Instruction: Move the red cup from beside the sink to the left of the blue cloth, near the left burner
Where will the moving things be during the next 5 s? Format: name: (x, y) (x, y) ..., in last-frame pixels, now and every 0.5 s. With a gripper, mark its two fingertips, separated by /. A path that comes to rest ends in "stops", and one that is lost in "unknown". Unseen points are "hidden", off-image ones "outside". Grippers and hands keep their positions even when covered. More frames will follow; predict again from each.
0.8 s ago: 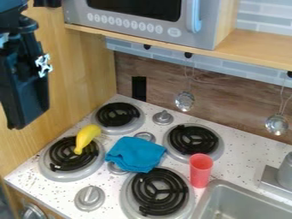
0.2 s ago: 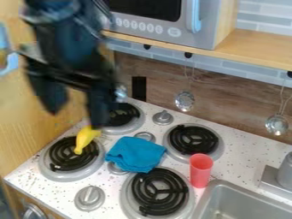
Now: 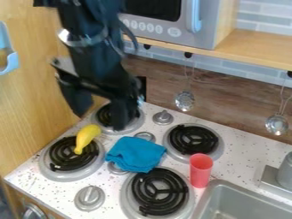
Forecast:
red plastic cup: (201, 170) (201, 170) (201, 170) (201, 170) (201, 170) (201, 170) (200, 170) (198, 170) (198, 171) (192, 156) (159, 148)
black robot gripper: (80, 117)/(119, 130) (120, 131)/(154, 140) (152, 141)/(183, 149) (163, 146)/(193, 154) (164, 149)/(194, 156) (172, 152)/(202, 159) (176, 158)/(198, 164) (178, 164)/(190, 167) (182, 166)/(190, 168) (177, 152)/(184, 153) (144, 144)/(151, 145)

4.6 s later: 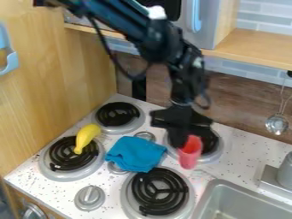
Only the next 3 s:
red plastic cup: (190, 151) (152, 147) (113, 143) (94, 154) (90, 164) (91, 163) (98, 163)
black robot gripper: (175, 147)/(182, 148) (136, 143)/(143, 144) (98, 140)/(104, 141) (78, 150)/(85, 150) (75, 161)/(82, 160) (76, 159)/(84, 159) (83, 160)/(90, 159)

